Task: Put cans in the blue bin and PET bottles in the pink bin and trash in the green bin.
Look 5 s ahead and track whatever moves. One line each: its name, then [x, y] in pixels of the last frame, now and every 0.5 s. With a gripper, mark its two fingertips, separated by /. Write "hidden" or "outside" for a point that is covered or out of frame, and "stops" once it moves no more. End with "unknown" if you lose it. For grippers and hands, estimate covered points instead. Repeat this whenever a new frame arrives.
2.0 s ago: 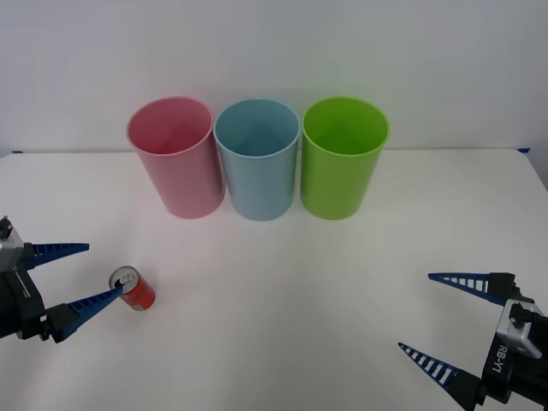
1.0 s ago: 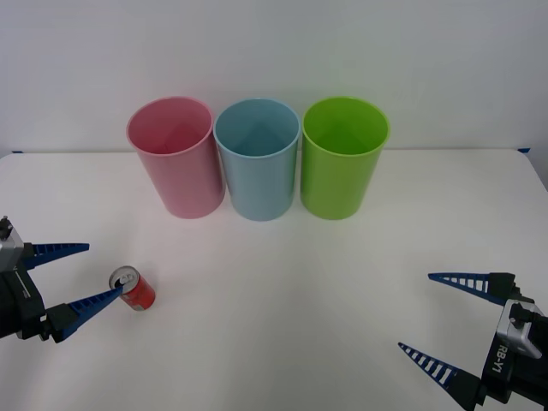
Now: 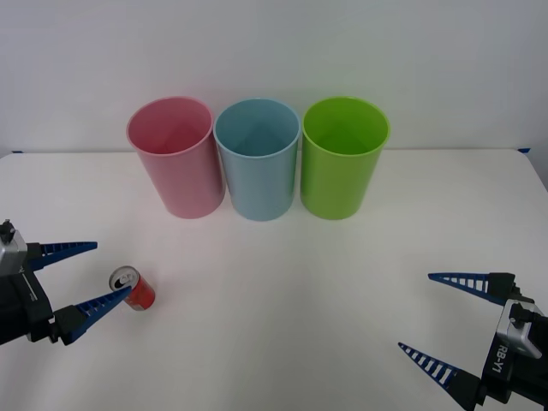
red soda can: [132, 288] [132, 288] [132, 288] [132, 288] [132, 288] [132, 288] [132, 288] [135, 281] [137, 275] [140, 270] [141, 270]
robot's left gripper: [127, 290]/[96, 248] [106, 292]/[77, 246] [67, 297]/[40, 250] [57, 313]/[28, 271] [72, 325]/[40, 286] [101, 320]/[73, 283] [140, 304]/[113, 269] [160, 288]/[133, 255] [164, 279]/[145, 255] [158, 269]/[154, 263] [159, 268]/[155, 263]

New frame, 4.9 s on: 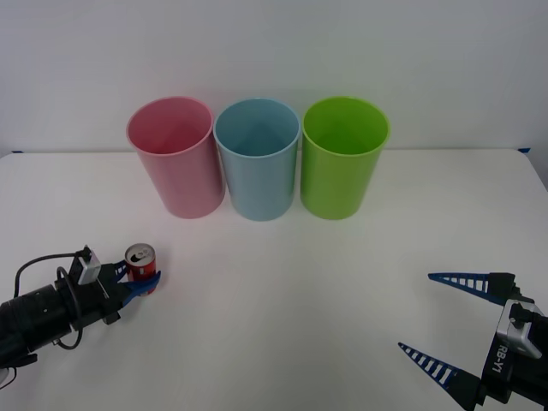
red soda can: [141, 269] [140, 274] [116, 270] [115, 241] [129, 183] [151, 136] [176, 94] [200, 52] [224, 64] [242, 79] [246, 88]
robot's left gripper: [159, 268]/[155, 263] [161, 274]/[158, 268] [139, 272]/[136, 263] [137, 248]/[131, 239] [157, 188]/[150, 181] [171, 119]/[163, 115] [201, 63]/[193, 60] [224, 50]/[215, 48] [243, 66]/[235, 63] [260, 78]/[252, 75] [263, 94]/[255, 90]

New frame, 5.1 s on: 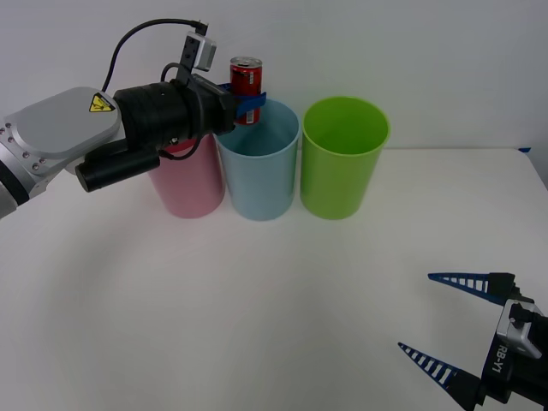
robot's left gripper: [263, 94]/[255, 89] [277, 97]/[242, 78] [280, 96]/[241, 75] [282, 68]/[241, 50] [254, 32]/[218, 20] [179, 29]/[151, 14] [99, 64]/[77, 40] [91, 132]/[63, 103] [103, 205]/[73, 177] [115, 257]/[83, 230] [121, 280]/[89, 255]

